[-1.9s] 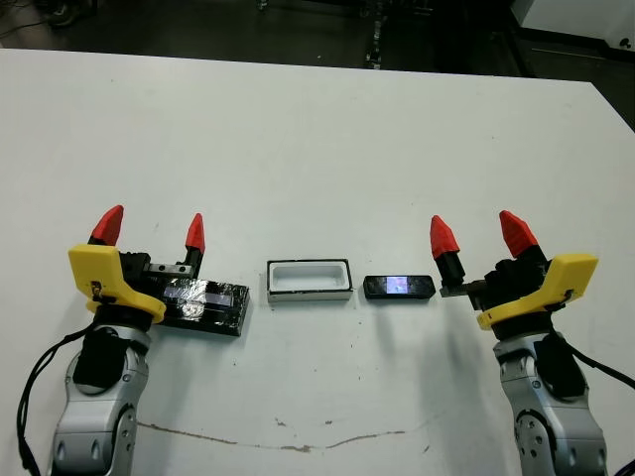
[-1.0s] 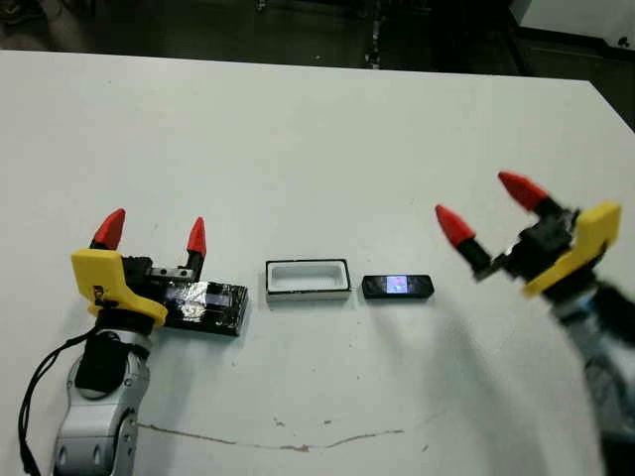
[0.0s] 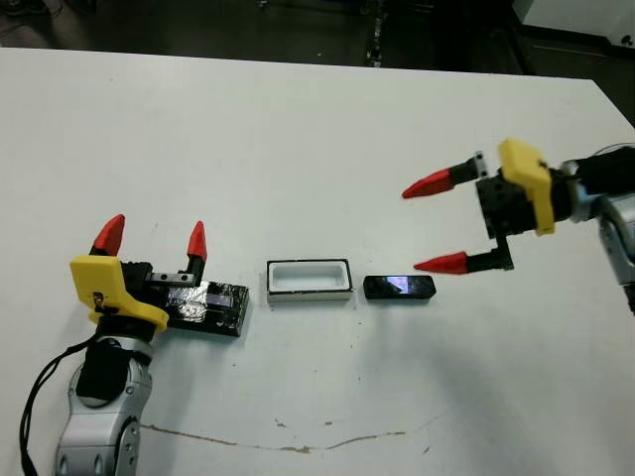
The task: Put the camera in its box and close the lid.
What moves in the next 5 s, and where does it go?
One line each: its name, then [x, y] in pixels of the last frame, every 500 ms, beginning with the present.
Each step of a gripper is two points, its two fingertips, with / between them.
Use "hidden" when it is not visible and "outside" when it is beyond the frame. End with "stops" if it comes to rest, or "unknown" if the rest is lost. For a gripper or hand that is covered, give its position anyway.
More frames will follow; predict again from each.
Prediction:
small black camera: [399, 287] [399, 287] [399, 287] [399, 287] [399, 287] [399, 287] [399, 287] [397, 287] [395, 281] [398, 254] [377, 246]
right gripper: [414, 266]/[402, 195] [409, 289]/[392, 224] [404, 294]/[384, 232] [402, 303]/[381, 242] [399, 304]/[381, 254] [394, 301]/[381, 266] [394, 309]/[383, 275] [390, 303]/[382, 277] [384, 293]/[381, 269] [385, 264]/[387, 240] [363, 256]/[367, 231]

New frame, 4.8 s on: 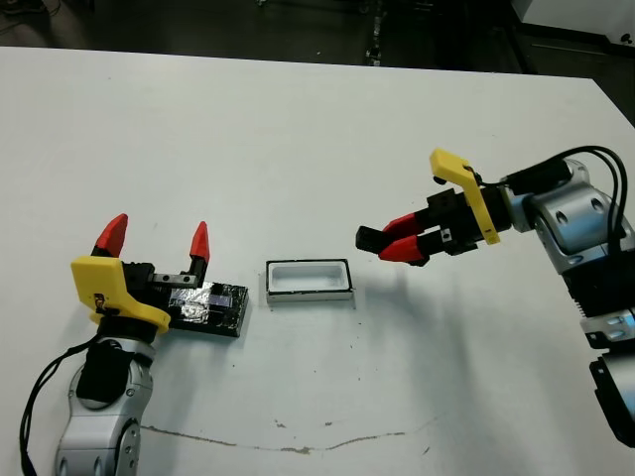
small black camera: [392, 246] [359, 246] [326, 246] [312, 257] [308, 269] [310, 273] stops
left gripper: [125, 214]/[204, 221] [125, 214]/[204, 221] [125, 214]/[204, 221] [124, 215]/[204, 222] [124, 217]/[203, 222] [124, 217]/[202, 223] [123, 218]/[202, 224] [123, 218]/[201, 224] [123, 218]/[201, 224] [117, 206]/[198, 220] [106, 182]/[192, 211]
right gripper: [378, 256]/[382, 231] [346, 257]/[350, 231] [315, 258]/[317, 232] [301, 269]/[302, 243] [297, 282]/[297, 256] [300, 285]/[299, 260] [302, 285]/[300, 260] [308, 291]/[304, 257] [322, 285]/[316, 233] [357, 266]/[362, 222] [411, 251]/[431, 230]

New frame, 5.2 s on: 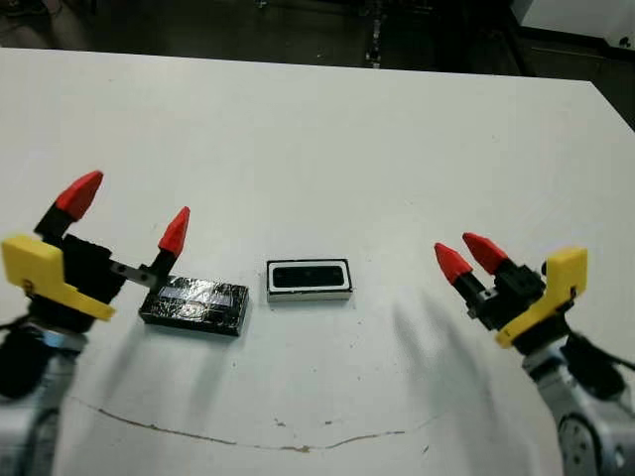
left gripper: [101, 172]/[189, 207] [144, 180]/[175, 246] [182, 194]/[167, 282] [204, 228]/[180, 310] [223, 264]/[192, 339] [222, 271]/[192, 344] [225, 267]/[198, 338] [225, 268]/[200, 338] [225, 269]/[202, 337] [225, 272]/[206, 339] [222, 276]/[210, 333]
right gripper: [436, 244]/[463, 234] [439, 249]/[454, 243] [442, 253]/[447, 250] [443, 252]/[448, 249] [443, 252]/[449, 249] [442, 254]/[446, 251] [440, 255]/[446, 252] [439, 257]/[444, 254] stops

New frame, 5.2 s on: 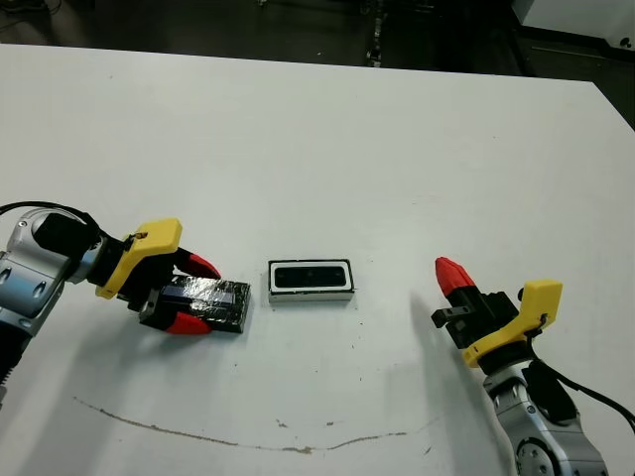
glossy black box lid: [196, 302] [195, 300] [201, 278] [224, 256] [255, 262] [268, 264] [271, 265] [274, 267] [281, 271] [286, 273] [299, 275]
left gripper: [221, 278]/[211, 329] [215, 277]/[212, 324] [216, 254]/[220, 299] [234, 231]/[244, 275] [265, 237]/[275, 282] [278, 239]/[288, 285] [280, 240]/[291, 285] [283, 241]/[295, 286] [290, 245]/[301, 290] [295, 247]/[307, 293] [310, 249]/[320, 295]

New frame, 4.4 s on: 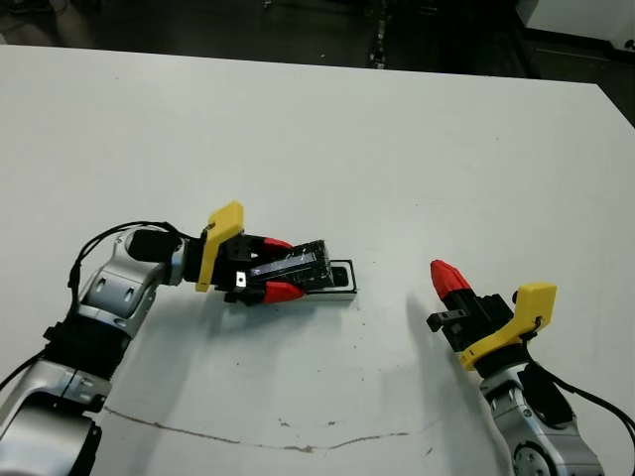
glossy black box lid: [284, 273] [297, 274] [309, 276] [316, 278] [313, 281] stops
left gripper: [293, 247]/[305, 293] [307, 249]/[317, 294] [321, 250]/[330, 296] [329, 253]/[337, 299] [336, 247]/[348, 303] [318, 244]/[329, 307] [229, 258]/[250, 316] [159, 238]/[198, 284] [152, 192]/[208, 209] [191, 210]/[217, 215] [195, 218]/[202, 220]
right gripper: [431, 263]/[436, 260] [430, 264]/[435, 261] [430, 266]/[435, 263] [430, 267]/[435, 264] [430, 269]/[435, 266] [429, 268]/[434, 265] [429, 267]/[434, 264] [431, 264]/[436, 261] [441, 250]/[446, 247] [453, 237]/[458, 234] [454, 235]/[459, 232]

